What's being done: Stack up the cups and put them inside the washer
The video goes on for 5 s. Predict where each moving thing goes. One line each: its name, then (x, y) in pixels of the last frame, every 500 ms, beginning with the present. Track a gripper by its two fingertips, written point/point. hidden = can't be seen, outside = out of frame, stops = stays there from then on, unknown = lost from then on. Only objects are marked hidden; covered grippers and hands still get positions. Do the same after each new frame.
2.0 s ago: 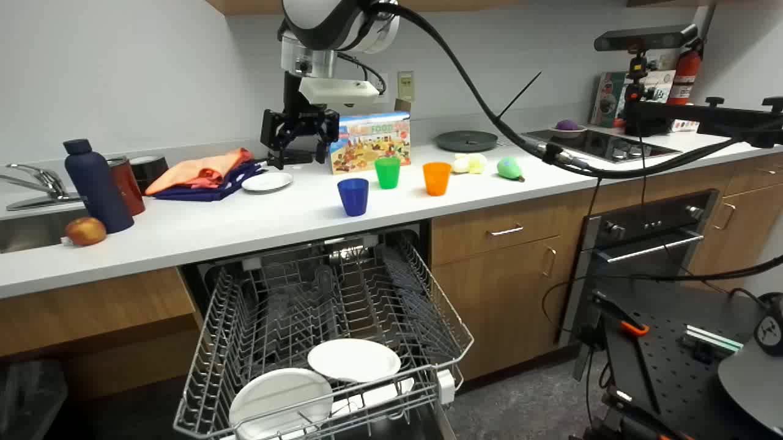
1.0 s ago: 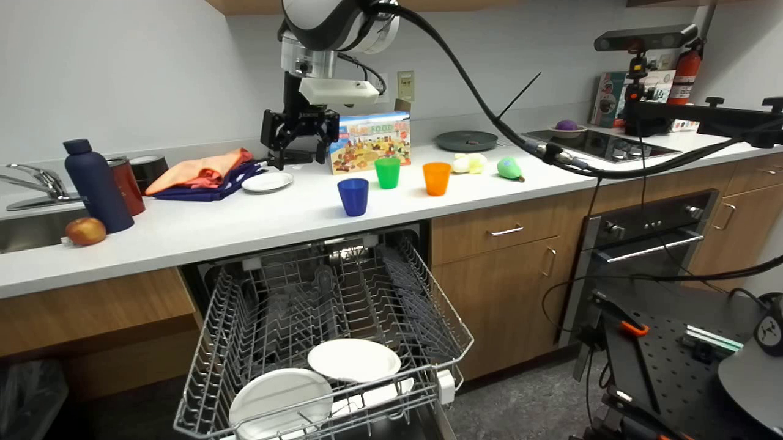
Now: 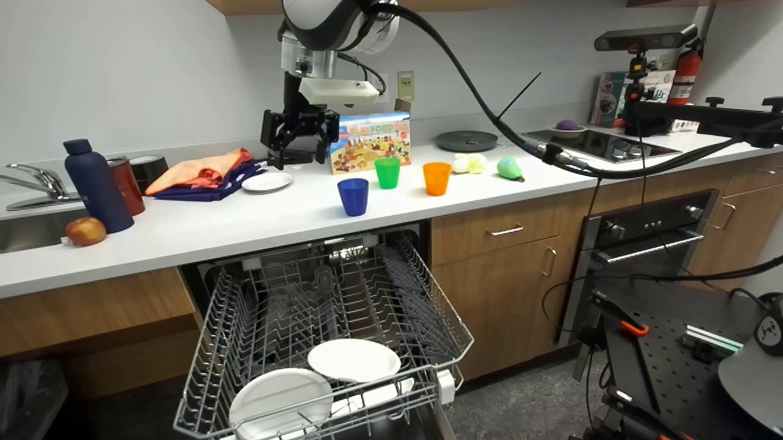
gripper: (319, 161)/(282, 167) (319, 161)/(282, 167) (322, 159)/(285, 166) (335, 154)/(301, 162) (359, 144)/(327, 151) (381, 145)/(354, 153) (386, 151)/(361, 161) (389, 159)/(366, 170) (392, 159)/(370, 171) (391, 161)/(369, 173) (383, 170)/(372, 176)

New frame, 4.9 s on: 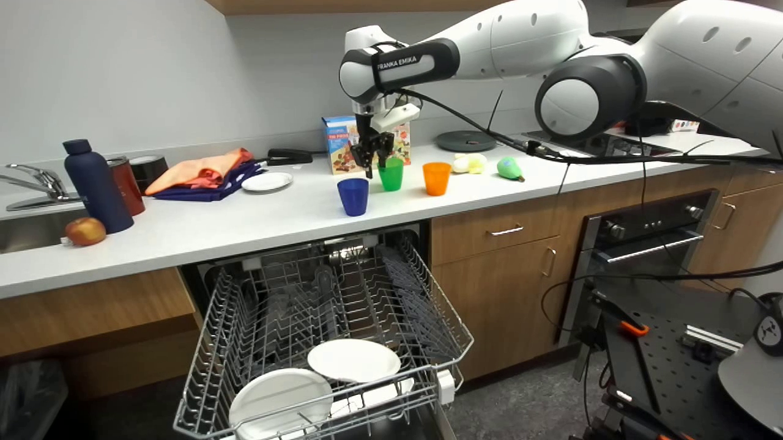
green plastic cup: (390, 174) (380, 174) (354, 159) (339, 150) (324, 142) (332, 152) (340, 163) (345, 173) (344, 182) (343, 191) (343, 192)
gripper: (384, 169)/(371, 176) (373, 168)/(372, 168) (346, 151)/(345, 152) (308, 125)/(307, 126) (315, 133)/(314, 133) (338, 141)/(336, 141) (340, 153)/(339, 154) (332, 165)/(331, 166) (330, 167)/(327, 169) (339, 158)/(318, 166) (339, 150)/(310, 161)

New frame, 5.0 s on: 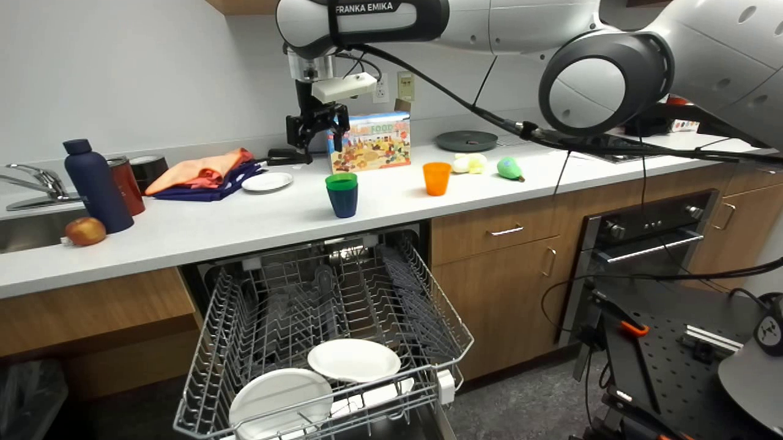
green plastic cup: (343, 192) (343, 192) (343, 192) (343, 192) (343, 192) (342, 192) (338, 195) (316, 205) (295, 219) (287, 233) (284, 247)
blue plastic cup: (344, 199) (344, 199) (344, 199) (344, 199) (344, 199) (343, 200) (338, 202) (316, 212) (295, 227) (287, 242) (284, 257)
gripper: (339, 150)/(310, 161) (335, 144)/(305, 155) (339, 168)/(310, 180) (340, 185)/(313, 198) (344, 193)/(318, 207) (338, 200)/(325, 207) (331, 201)/(329, 201) (313, 210)/(312, 211) (286, 228)/(285, 229) (287, 241)/(286, 242) (284, 251)/(283, 253)

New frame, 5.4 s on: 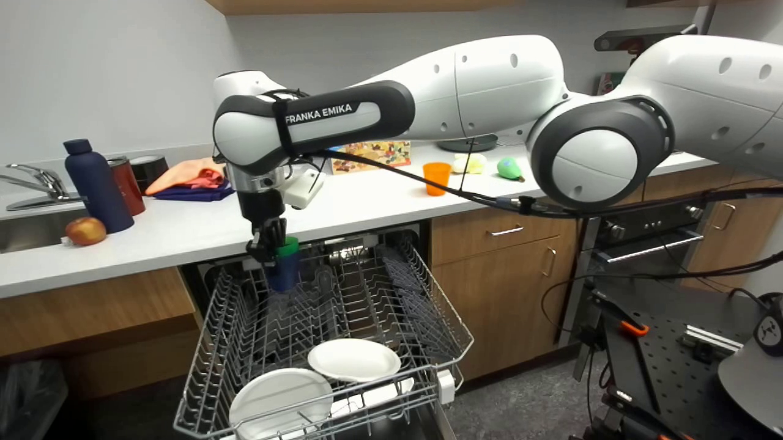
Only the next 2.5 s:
green plastic cup: (281, 258) (282, 278) (288, 290) (292, 293) (294, 295) (304, 319)
blue plastic cup: (281, 269) (283, 290) (289, 301) (293, 304) (296, 305) (305, 326)
gripper: (278, 270)/(277, 271) (279, 292)/(278, 294) (287, 303)/(286, 305) (292, 309)/(291, 311) (294, 308)/(293, 310) (296, 302)/(292, 314)

